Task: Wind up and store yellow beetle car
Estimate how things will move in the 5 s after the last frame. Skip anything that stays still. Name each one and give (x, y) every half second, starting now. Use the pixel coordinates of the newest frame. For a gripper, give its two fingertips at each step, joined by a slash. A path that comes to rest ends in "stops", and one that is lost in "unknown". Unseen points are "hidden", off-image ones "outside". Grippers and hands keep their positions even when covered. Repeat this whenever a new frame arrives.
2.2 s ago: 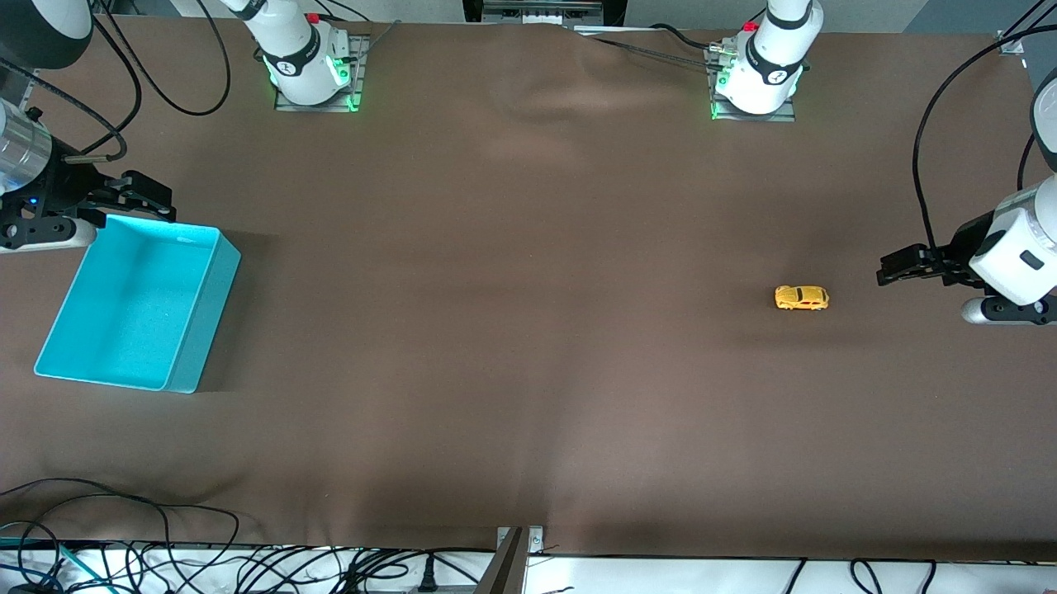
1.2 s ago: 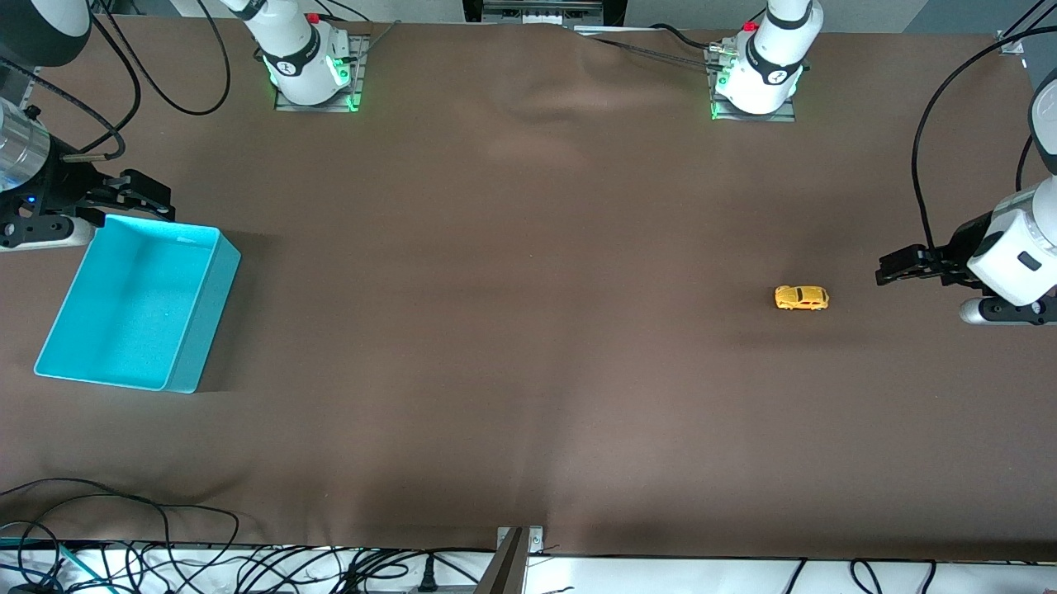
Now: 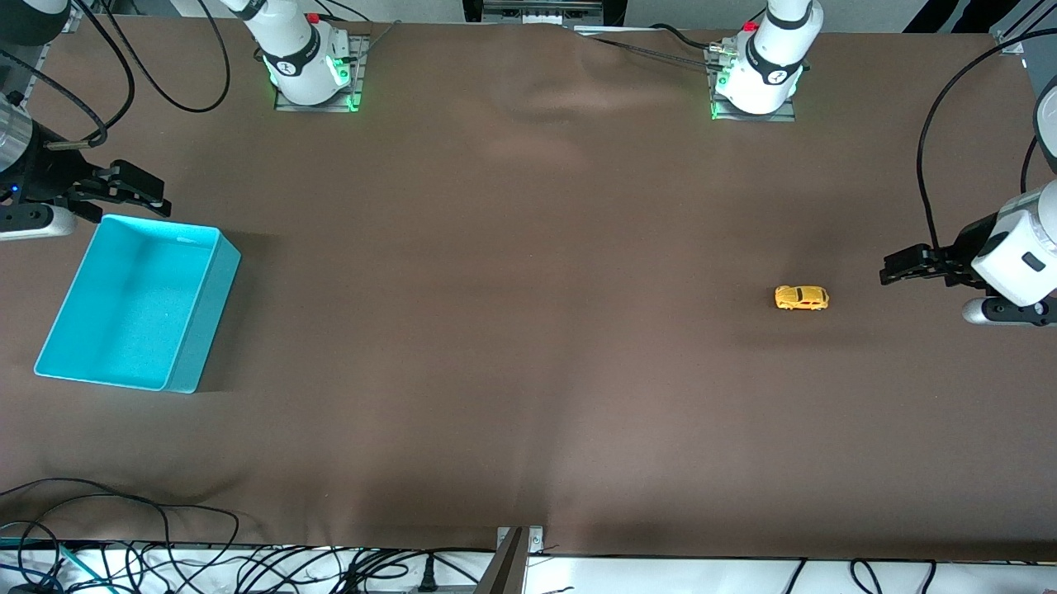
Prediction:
robot's left gripper: (884, 278)/(944, 279) (882, 278)/(942, 280) (888, 280)/(947, 278) (895, 294)/(942, 265) (880, 315)/(891, 263) (855, 330)/(849, 283) (835, 331)/(827, 287) (821, 324)/(815, 283) (814, 325)/(807, 285) (809, 317)/(803, 291) (807, 317)/(802, 298)

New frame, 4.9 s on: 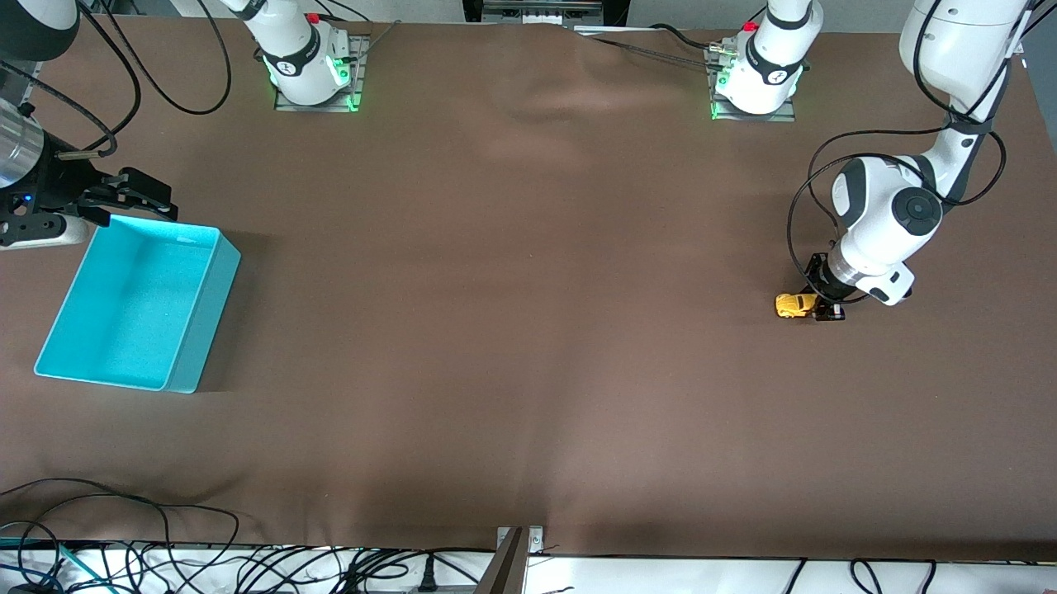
yellow beetle toy car: (803, 305) (781, 305) (747, 299) (751, 298) (770, 298) (800, 299) (812, 300) (813, 300) (778, 301) (673, 304) (568, 307)
robot's left gripper: (808, 316)/(804, 297) (786, 317)/(784, 298) (751, 309)/(749, 290) (748, 306)/(745, 287) (774, 308)/(770, 289) (807, 308)/(801, 290) (818, 310)/(814, 291) (818, 310)/(814, 292) (818, 311)/(814, 291) (815, 323)/(809, 287) (820, 329)/(812, 294)

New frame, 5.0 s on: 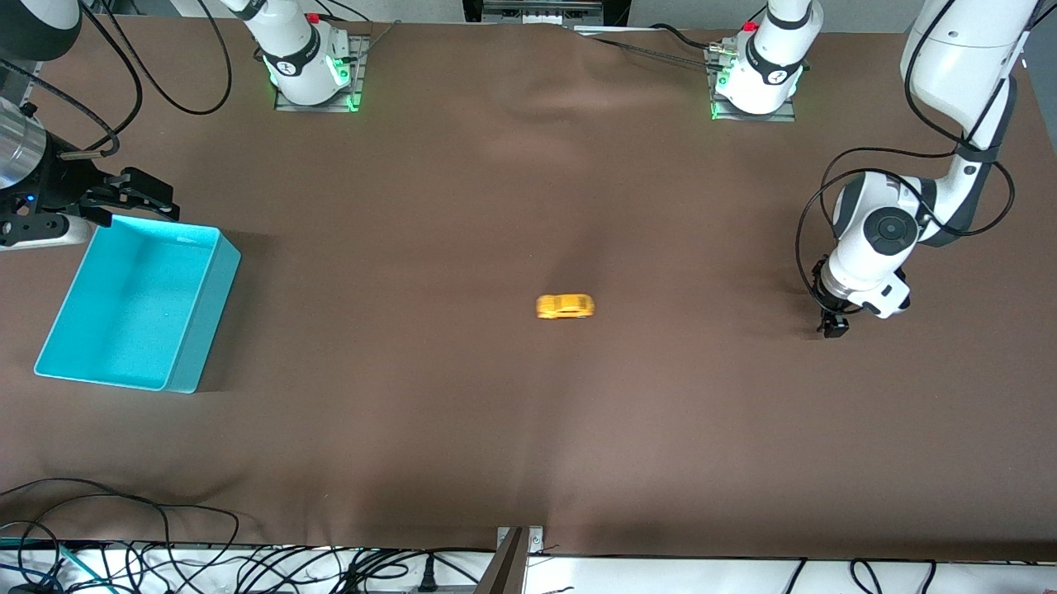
yellow beetle toy car: (565, 307) (396, 314) (280, 317) (246, 318) (246, 318) (246, 318) (246, 318) (246, 318) (247, 318) (249, 318) (253, 312)
robot's left gripper: (820, 330)/(813, 295) (846, 355)/(837, 311) (893, 375)/(884, 323) (907, 374)/(922, 322) (909, 342)/(959, 309) (884, 316)/(940, 298) (878, 309)/(936, 296) (881, 295)/(939, 289) (883, 287)/(941, 281) (882, 285)/(942, 283) (888, 284)/(949, 284)
robot's right gripper: (112, 220)/(173, 214) (118, 224)/(179, 218) (118, 224)/(179, 218) (125, 225)/(186, 218) (153, 262)/(211, 255) (174, 296)/(225, 276) (192, 321)/(227, 283) (214, 338)/(236, 298) (230, 334)/(249, 295) (242, 326)/(250, 306) (254, 324)/(259, 303)

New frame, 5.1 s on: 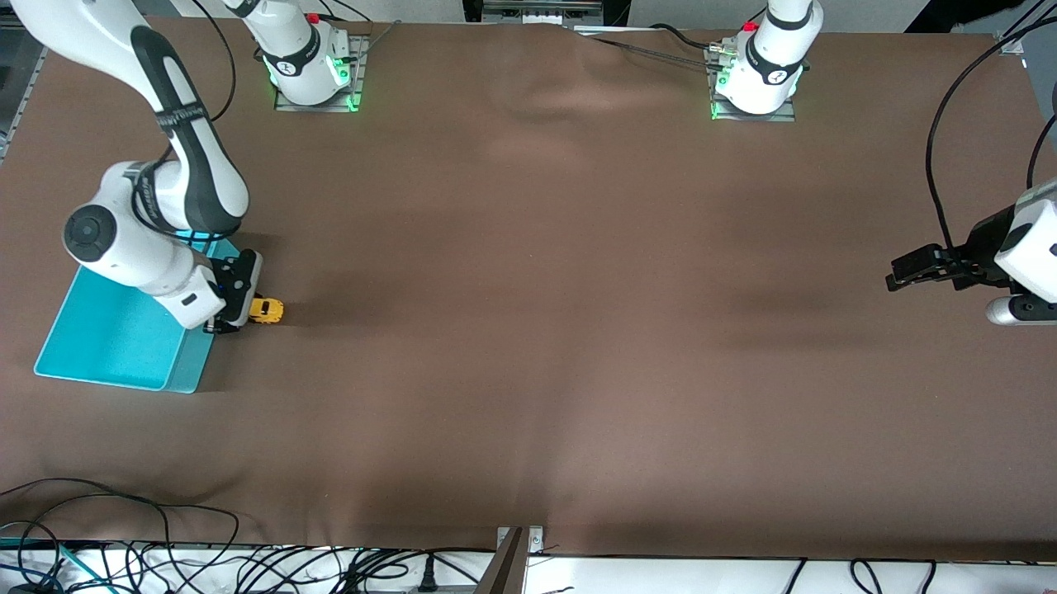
yellow beetle toy car: (254, 310) (207, 292) (162, 274) (159, 273) (156, 272) (161, 269) stops
robot's right gripper: (248, 319)/(254, 298) (212, 296)/(217, 273) (157, 286)/(159, 263) (146, 283)/(144, 262) (154, 284)/(151, 265) (160, 281)/(157, 261) (162, 275)/(158, 255) (159, 278)/(153, 247) (140, 290)/(134, 249) (120, 290)/(120, 243) (103, 277)/(121, 226)

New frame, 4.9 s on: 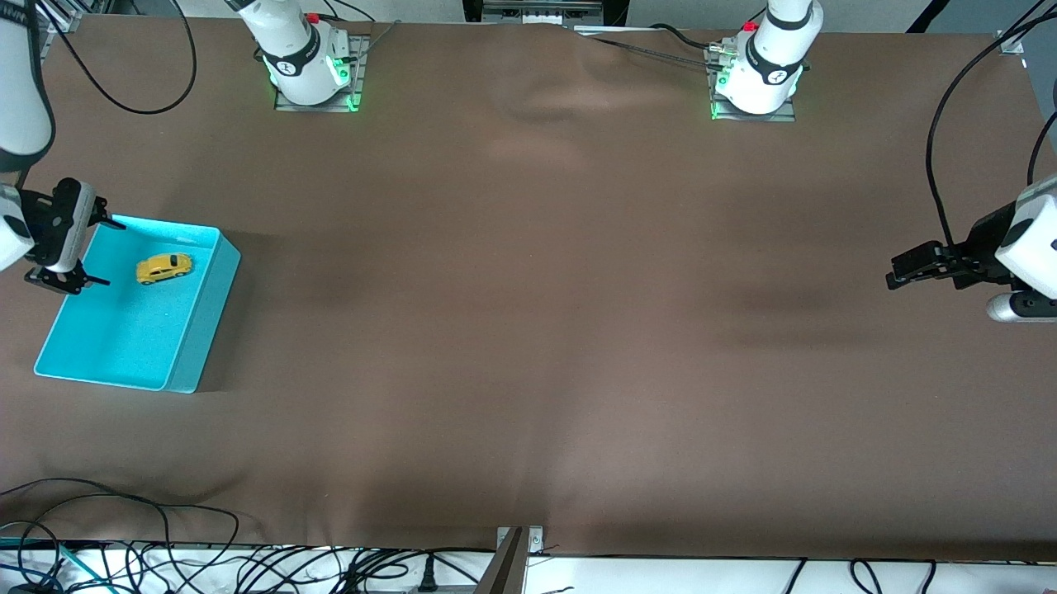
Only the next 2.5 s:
robot's right gripper: (106, 281)/(120, 230) (108, 261)/(144, 213) (118, 241)/(179, 219) (138, 215)/(201, 208) (136, 211)/(197, 206) (117, 211)/(179, 213)

